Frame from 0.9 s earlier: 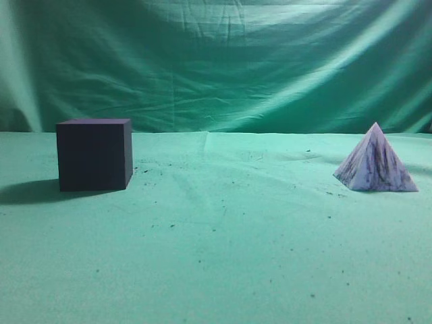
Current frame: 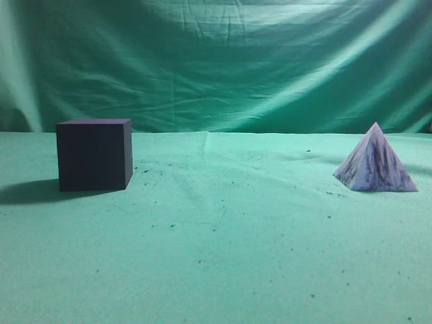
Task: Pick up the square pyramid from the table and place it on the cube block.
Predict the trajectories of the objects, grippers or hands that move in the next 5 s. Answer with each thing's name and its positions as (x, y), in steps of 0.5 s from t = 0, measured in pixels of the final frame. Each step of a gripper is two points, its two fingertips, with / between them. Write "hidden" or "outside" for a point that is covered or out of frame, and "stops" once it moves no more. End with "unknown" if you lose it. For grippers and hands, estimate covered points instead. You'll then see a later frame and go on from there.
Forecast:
marbled pale purple pyramid: (375, 163) (375, 163) (375, 163) (375, 163) (375, 163) (375, 163) (375, 163) (371, 163) (293, 136) (204, 105) (115, 74)
black two-finger gripper: outside outside outside outside outside (377, 104)/(422, 108) (338, 173)/(411, 168) (338, 183)/(399, 173) (261, 155)/(320, 146) (172, 125)/(232, 116) (82, 94)/(144, 85)

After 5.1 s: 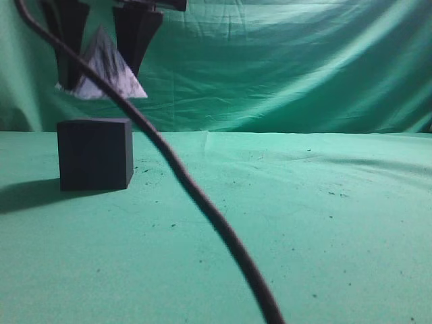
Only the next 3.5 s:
marbled pale purple pyramid: (101, 69) (99, 88) (99, 97) stops
black two-finger gripper: (68, 89)/(130, 80) (47, 91)/(134, 86) (36, 28)/(113, 34) outside outside outside outside outside

